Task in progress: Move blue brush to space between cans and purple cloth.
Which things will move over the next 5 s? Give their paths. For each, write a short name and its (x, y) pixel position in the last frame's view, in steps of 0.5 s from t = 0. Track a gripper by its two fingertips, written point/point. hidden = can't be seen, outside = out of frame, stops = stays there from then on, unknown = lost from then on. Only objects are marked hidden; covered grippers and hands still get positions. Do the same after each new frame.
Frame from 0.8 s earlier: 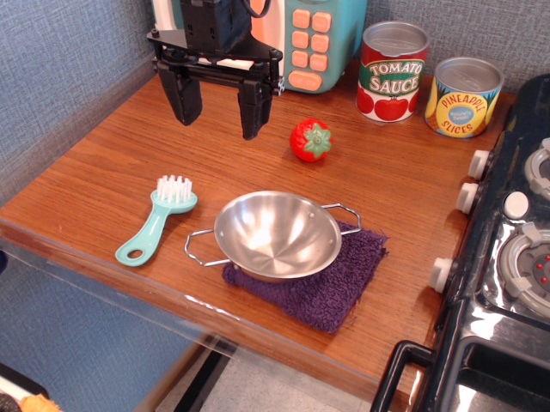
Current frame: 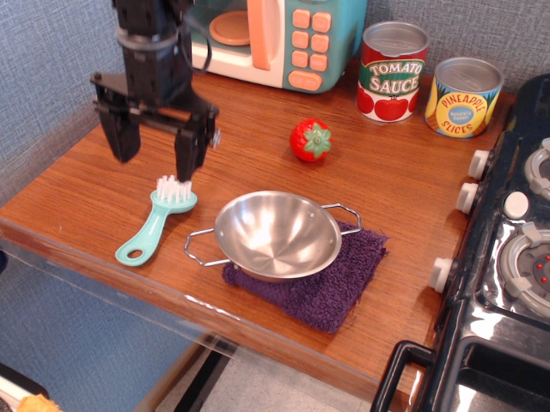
light blue brush: (160, 216) (160, 216) (157, 214) (154, 203) (174, 160) (261, 132) (359, 140) (383, 162) (388, 173) (393, 184) (394, 184)
black robot gripper: (125, 161)/(185, 180) (116, 197)/(173, 219) (109, 221)/(162, 239) (126, 216)/(154, 227) (155, 173)/(179, 181) (245, 148)/(270, 157) (340, 159)/(368, 168) (360, 178)/(390, 189) (362, 185)/(395, 198) (327, 151)/(382, 174) (246, 145)/(302, 173)

